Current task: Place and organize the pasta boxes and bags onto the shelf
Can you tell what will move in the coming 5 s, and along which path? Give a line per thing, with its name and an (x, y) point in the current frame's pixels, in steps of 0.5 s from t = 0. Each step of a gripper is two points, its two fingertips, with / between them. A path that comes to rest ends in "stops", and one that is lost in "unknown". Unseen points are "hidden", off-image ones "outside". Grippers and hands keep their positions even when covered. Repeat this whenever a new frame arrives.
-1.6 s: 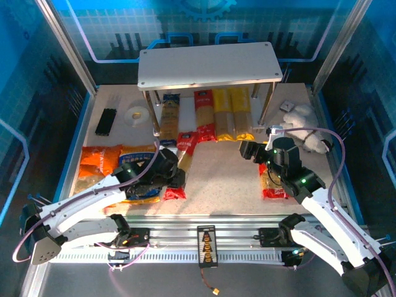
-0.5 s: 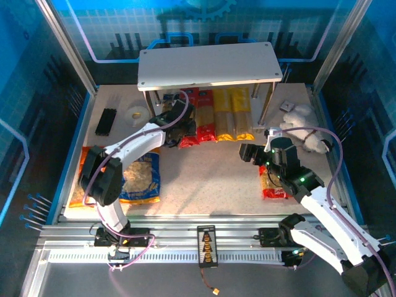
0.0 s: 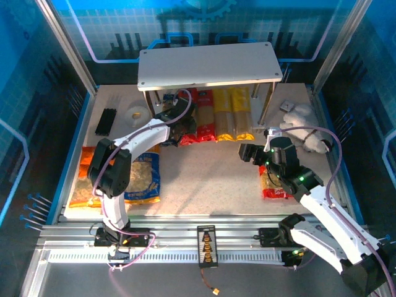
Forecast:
red pasta bag: (280, 174) (280, 174) (280, 174) (280, 174) (280, 174) (280, 174) (278, 172) (273, 170) (267, 171) stops
robot's left gripper: (184, 125)/(190, 125) (183, 125)/(191, 124) (181, 122)/(194, 121) (181, 119)/(193, 119) (186, 156)/(198, 159) (169, 160)/(182, 162) (167, 161)/(181, 164) stops
robot's right gripper: (243, 145)/(263, 147) (244, 146)/(264, 147) (246, 148)/(267, 149) (254, 149)/(277, 150) (274, 158)/(297, 165) (277, 165)/(298, 175) (277, 167)/(295, 179) (264, 166)/(281, 176) (255, 170)/(274, 177) (259, 171)/(281, 175) (254, 170)/(276, 173)

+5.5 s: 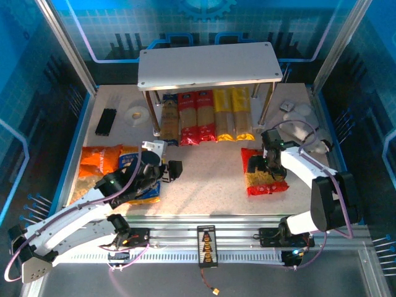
red pasta bag: (264, 171) (263, 170) (262, 170) (268, 170) (275, 144) (273, 79) (267, 68) (261, 57) stops
robot's right gripper: (252, 170)/(274, 172) (255, 170)/(268, 172) (260, 169)/(261, 169) (265, 171)/(267, 171) (276, 143)/(278, 144) (274, 79)/(276, 79) (263, 49)/(265, 49) (257, 50)/(259, 50) (259, 49)/(264, 49) (248, 49)/(265, 50) (263, 53)/(275, 55)

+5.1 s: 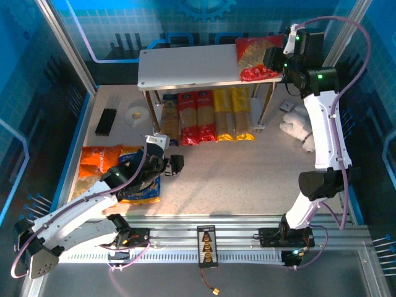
blue pasta bag: (139, 174) (139, 174) (139, 174) (139, 174) (139, 174) (139, 174) (139, 174) (139, 174) (139, 174) (143, 175) (160, 176)
robot's left gripper: (165, 156)/(180, 157) (165, 155)/(180, 157) (163, 155)/(179, 156) (154, 155)/(172, 155) (142, 167)/(162, 164) (129, 175)/(148, 167) (132, 167)/(149, 161) (128, 163)/(145, 158) stops
robot's right gripper: (267, 55)/(278, 57) (273, 67)/(275, 67) (267, 70)/(276, 72) (283, 67)/(295, 68) (240, 135)/(250, 133) (215, 183)/(222, 181) (167, 203)/(175, 200) (157, 202)/(166, 200) (154, 199)/(162, 198) (157, 193)/(157, 193) (184, 191)/(184, 191)

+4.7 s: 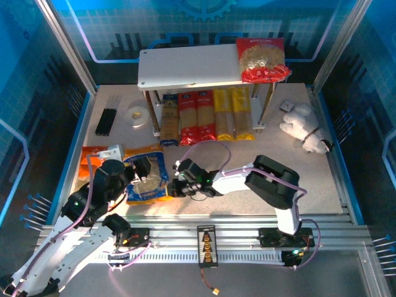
blue pasta bag: (147, 175) (171, 176) (204, 174) (211, 176) (218, 177) (222, 178) stops
orange pasta bag: (97, 176) (97, 176) (97, 176) (97, 176) (97, 176) (97, 176) (97, 176) (97, 176) (97, 176) (101, 177) (123, 180)
robot's left gripper: (128, 164)/(145, 159) (132, 164)/(150, 160) (141, 170)/(156, 167) (144, 170)/(161, 167) (133, 165)/(151, 161) (106, 156)/(124, 150) (102, 148)/(120, 143) (102, 150)/(120, 146) (101, 152)/(119, 148) (101, 153)/(119, 149) (106, 154)/(124, 150)
robot's right gripper: (168, 192)/(168, 192) (192, 190)/(192, 190) (227, 185)/(227, 185) (241, 195)/(245, 196) (228, 172)/(242, 171) (157, 178)/(169, 173) (120, 170)/(132, 167) (113, 177)/(128, 173) (107, 179)/(118, 175) (111, 178)/(112, 178) (142, 177)/(143, 177)

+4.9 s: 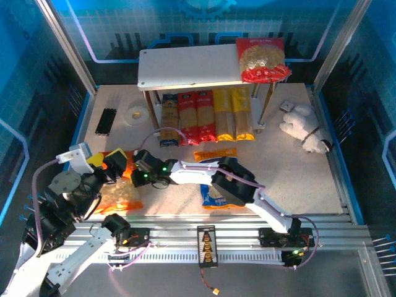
blue pasta bag: (222, 178) (222, 178) (222, 178) (222, 178) (222, 178) (222, 178) (217, 173) (217, 173) (226, 179) (225, 153) (216, 107)
orange pasta bag: (117, 181) (148, 179) (164, 180) (168, 180) stops
robot's left gripper: (103, 154)/(121, 150) (125, 154)/(144, 151) (135, 164)/(153, 163) (141, 173)/(160, 173) (146, 178)/(164, 178) (148, 176)/(166, 176) (150, 177)/(168, 177) (155, 177)/(172, 177) (156, 177)/(173, 177) (158, 178)/(175, 178) (163, 171)/(180, 170)
robot's right gripper: (134, 179)/(134, 178) (164, 177)/(164, 177) (180, 178)/(181, 178) (179, 172)/(191, 169) (209, 179)/(230, 171) (211, 182)/(232, 175) (210, 177)/(225, 174) (217, 174)/(218, 174) (230, 182)/(230, 182) (231, 157)/(232, 157) (221, 107)/(222, 107)

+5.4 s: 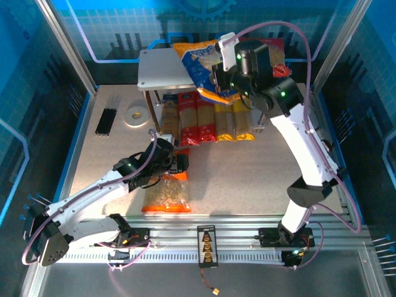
blue pasta bag: (209, 70) (214, 60) (219, 49) (220, 49) (219, 52) (219, 54) stops
orange pasta bag: (168, 180) (168, 180) (168, 180) (168, 180) (168, 180) (168, 180) (168, 180) (168, 180) (168, 180) (168, 179) (173, 172)
robot's left gripper: (167, 159)/(185, 159) (165, 157)/(183, 157) (164, 157)/(181, 157) (164, 158)/(181, 158) (162, 160)/(180, 160) (162, 160)/(179, 160) (157, 166)/(174, 165) (154, 172)/(171, 171) (151, 179)/(169, 177) (153, 185)/(173, 183) (167, 178)/(177, 177)
robot's right gripper: (216, 66)/(217, 66) (217, 48)/(217, 48) (220, 41)/(221, 41) (224, 46)/(224, 46) (216, 48)/(230, 44) (221, 44)/(224, 43) (218, 61)/(218, 61) (211, 74)/(220, 71) (235, 87)/(256, 80) (244, 138)/(262, 132) (249, 140)/(267, 135)

